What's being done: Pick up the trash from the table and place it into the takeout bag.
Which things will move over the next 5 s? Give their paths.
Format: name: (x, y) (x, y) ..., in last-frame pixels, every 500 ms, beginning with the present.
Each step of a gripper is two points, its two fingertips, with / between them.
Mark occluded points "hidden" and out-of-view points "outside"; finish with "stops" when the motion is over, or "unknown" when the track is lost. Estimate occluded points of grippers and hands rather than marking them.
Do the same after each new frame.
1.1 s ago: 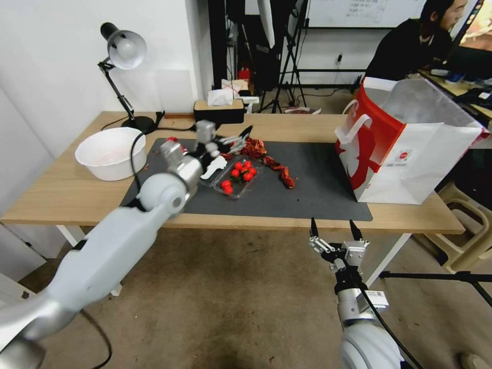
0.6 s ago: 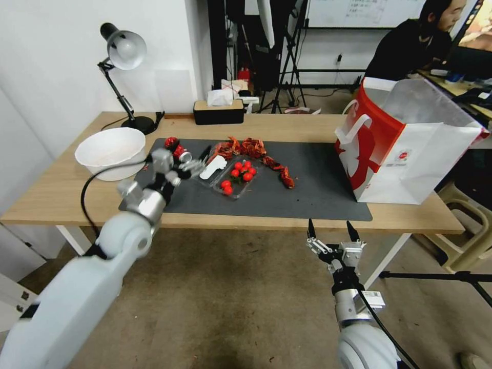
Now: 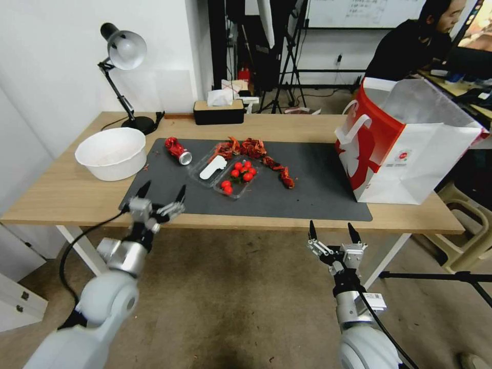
crushed red can: (178, 151) (178, 151) (178, 151) (178, 151) (178, 151) (178, 151) (178, 151) (176, 150) (175, 146) (188, 127) (242, 89)
robot's left gripper: (148, 186)/(182, 190) (125, 206)/(161, 209) (132, 207)/(167, 210) (156, 176)/(188, 178) (160, 158)/(189, 153) (166, 159)/(192, 152) (167, 156)/(193, 150) (171, 156)/(188, 152) (170, 157)/(183, 154) (182, 138)/(196, 136) (235, 94)/(250, 98)

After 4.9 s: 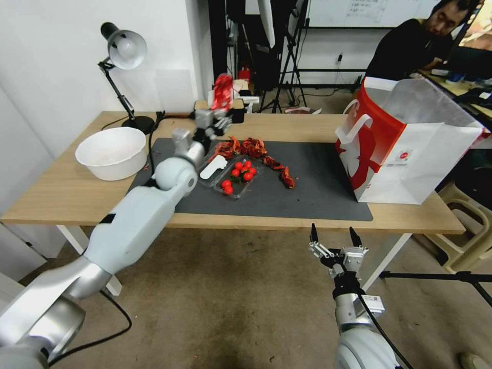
crushed red can: (222, 94) (320, 72) (405, 57) (427, 69) hidden hidden hidden hidden hidden hidden hidden
robot's left gripper: (221, 103)/(235, 106) (317, 67)/(334, 75) (393, 68)/(413, 79) (409, 89)/(428, 100) (398, 98)/(422, 111) (367, 77)/(405, 92) (292, 81)/(323, 91) (235, 111)/(263, 118) (199, 129)/(228, 136) (167, 139)/(198, 145) (157, 167)/(189, 173)

